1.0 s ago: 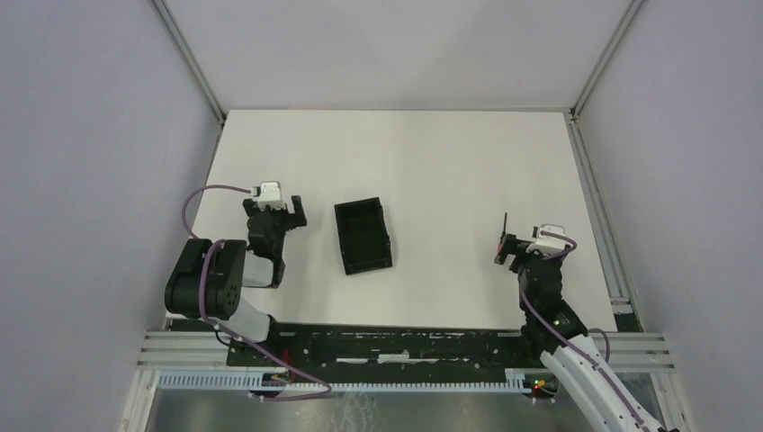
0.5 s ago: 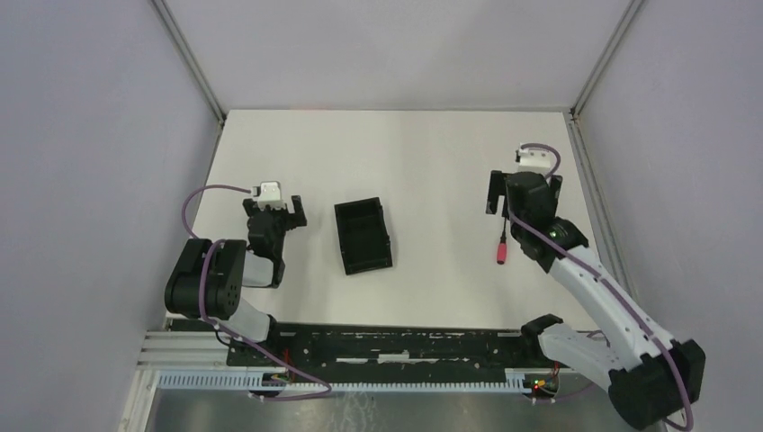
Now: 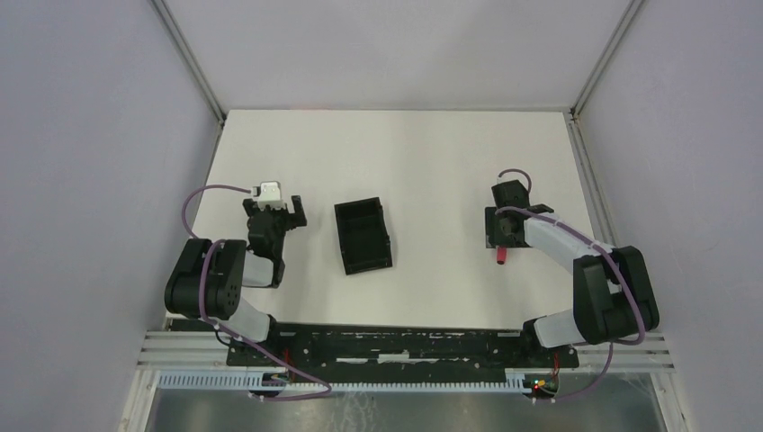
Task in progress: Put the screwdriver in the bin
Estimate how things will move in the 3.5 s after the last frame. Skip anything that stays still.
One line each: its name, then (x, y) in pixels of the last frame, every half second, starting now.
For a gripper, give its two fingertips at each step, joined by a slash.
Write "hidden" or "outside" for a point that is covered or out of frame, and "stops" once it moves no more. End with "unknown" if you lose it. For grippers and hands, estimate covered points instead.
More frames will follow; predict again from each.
red-handled screwdriver: (503, 239) (500, 226) (471, 198) (369, 207) (359, 229) (363, 237) stops
right gripper: (489, 246)/(521, 246) (496, 230)/(507, 230) (468, 202)/(478, 202) (367, 215)/(377, 211) (356, 233)/(366, 227) (353, 237)/(371, 228) (400, 227)/(440, 217) (473, 243)/(527, 243)

